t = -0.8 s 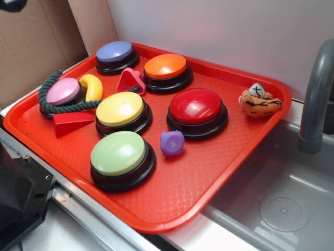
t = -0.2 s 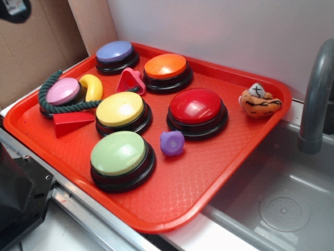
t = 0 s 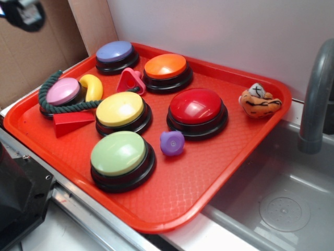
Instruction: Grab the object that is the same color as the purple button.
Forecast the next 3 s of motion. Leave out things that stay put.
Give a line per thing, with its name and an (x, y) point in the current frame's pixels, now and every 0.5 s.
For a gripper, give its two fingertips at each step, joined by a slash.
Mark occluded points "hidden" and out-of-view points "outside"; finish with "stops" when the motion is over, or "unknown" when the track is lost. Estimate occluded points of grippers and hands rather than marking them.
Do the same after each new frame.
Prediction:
small purple toy: (172, 143) (172, 143) (172, 143) (172, 143) (172, 143) (172, 144) (160, 116)
robot's right gripper: (18, 21)/(42, 31) (96, 60)/(127, 75) (136, 100)/(169, 116) (150, 124)/(184, 142) (159, 135)/(189, 151) (170, 139)/(188, 149) (158, 115)/(173, 122)

